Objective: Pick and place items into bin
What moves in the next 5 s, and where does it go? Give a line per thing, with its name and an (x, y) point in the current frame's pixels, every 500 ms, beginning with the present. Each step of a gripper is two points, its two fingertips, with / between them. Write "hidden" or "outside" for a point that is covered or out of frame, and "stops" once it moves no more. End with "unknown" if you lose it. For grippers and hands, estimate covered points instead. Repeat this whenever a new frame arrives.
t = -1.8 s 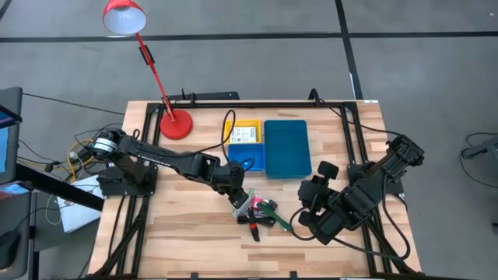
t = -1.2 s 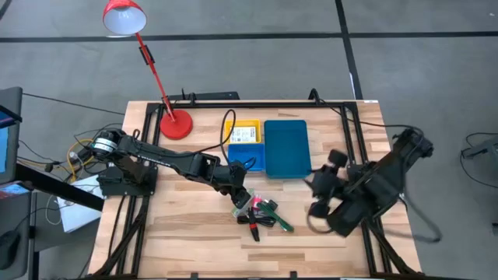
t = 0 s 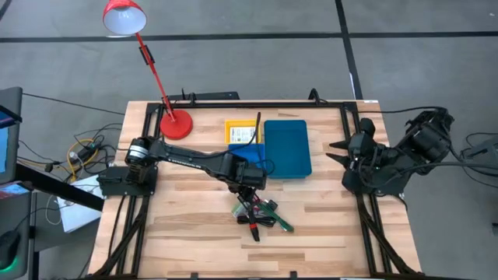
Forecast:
battery pack with white card backing: (243, 204) (243, 204) (243, 204) (243, 204) (242, 204) (242, 204) (241, 203) (239, 202) (240, 201) (240, 201) (244, 193)
robot's left gripper: (241, 187)/(247, 195) (240, 189)/(246, 197) (241, 194)/(246, 202) (242, 194)/(247, 202) (242, 193)/(247, 202) (239, 195)/(244, 203) (240, 198)/(244, 206) (235, 199)/(239, 208) (235, 204)/(236, 207) (237, 200)/(238, 203) (238, 167)/(239, 169)

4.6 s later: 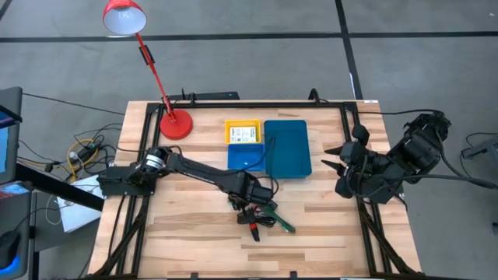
battery pack with white card backing: (240, 201) (244, 193) hidden (245, 127) (245, 125) (245, 124) (249, 126) (241, 129) stops
robot's left gripper: (237, 198)/(238, 201) (239, 163)/(240, 166) (235, 133)/(235, 135) (236, 123)/(236, 125) (237, 123)/(237, 126) (237, 123)/(237, 126) (237, 122)/(238, 127) (237, 122)/(238, 127) (238, 124)/(240, 129) (254, 138)/(255, 143) (254, 147)/(255, 153)

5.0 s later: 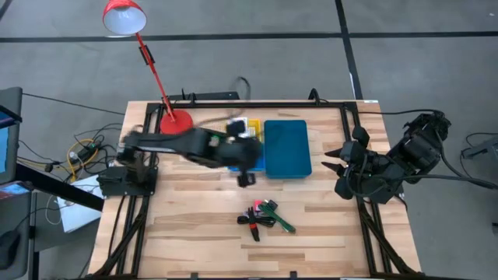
green cable bundle: (277, 218) (277, 218) (277, 218) (277, 218) (277, 218) (277, 218) (277, 218) (278, 218) (281, 205) (284, 190) (285, 174)
robot's left gripper: (256, 148)/(257, 155) (207, 144)/(207, 151) (209, 172)/(208, 178) stops
robot's right gripper: (322, 163)/(325, 155) (318, 163)/(322, 156) (298, 192)/(300, 185) (284, 211)/(287, 205) (282, 224)/(285, 218) (277, 228)/(282, 218) (276, 229)/(281, 220) (279, 228)/(284, 220) (282, 223)/(283, 222) (284, 218)/(284, 217) (284, 165)/(286, 164)

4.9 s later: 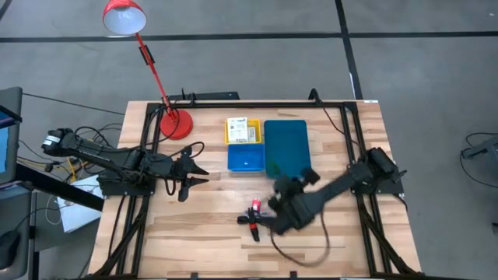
green cable bundle: (286, 180) (285, 158) stops
robot's left gripper: (210, 175)/(209, 180) (210, 175)/(209, 180) (210, 175)/(209, 180) (209, 175)/(209, 180) (209, 175)/(209, 180) (215, 170)/(215, 176) (229, 205)/(227, 210) (234, 216)/(230, 220) (243, 211)/(239, 215) (247, 212)/(241, 217) (253, 215)/(246, 219)
robot's right gripper: (286, 177)/(287, 177) (289, 147)/(290, 146) (285, 147)/(290, 142) (271, 181)/(277, 175) (258, 228)/(262, 221) (271, 224)/(274, 218) (279, 217)/(283, 212) (287, 223)/(290, 218) (289, 225)/(292, 220) stops

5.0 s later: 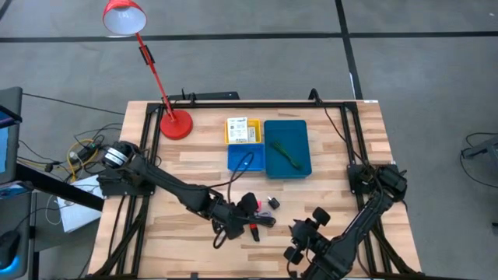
black cable bundle with red strap: (253, 224) (253, 224) (253, 224) (253, 224) (253, 224) (253, 224) (254, 225) (255, 225) (255, 221) (254, 211) (257, 197)
robot's left gripper: (253, 215)/(246, 219) (252, 218)/(246, 220) (254, 218)/(247, 220) (255, 218)/(249, 220) (255, 218)/(248, 220) (256, 215)/(249, 218) (255, 217)/(248, 220) (255, 217)/(249, 219) (251, 216)/(250, 216) (252, 206)/(251, 206) (244, 163)/(243, 164)

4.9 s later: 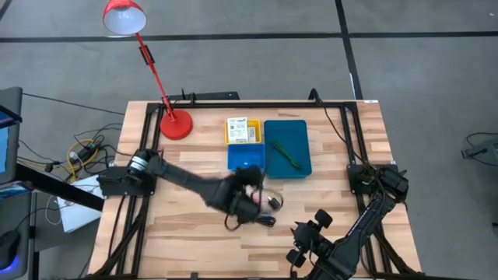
black cable bundle with red strap: (253, 204) (271, 167) (290, 131) (292, 127) (291, 128) (290, 127) (290, 131) (289, 135) (280, 151) stops
robot's left gripper: (244, 172)/(243, 172) (257, 144)/(256, 145) (281, 125)/(281, 127) (286, 126)/(286, 127) (285, 128)/(284, 129) (283, 125)/(283, 126) (283, 129)/(283, 131) (284, 130)/(283, 136) (280, 132)/(280, 139) (258, 125)/(257, 133) (226, 108)/(227, 117)
robot's right gripper: (292, 228)/(295, 223) (292, 228)/(295, 223) (292, 228)/(295, 223) (292, 228)/(295, 223) (292, 228)/(295, 223) (292, 228)/(295, 223) (292, 228)/(295, 223) (291, 228)/(295, 223) (291, 228)/(295, 223) (291, 228)/(294, 223) (276, 232)/(279, 226)

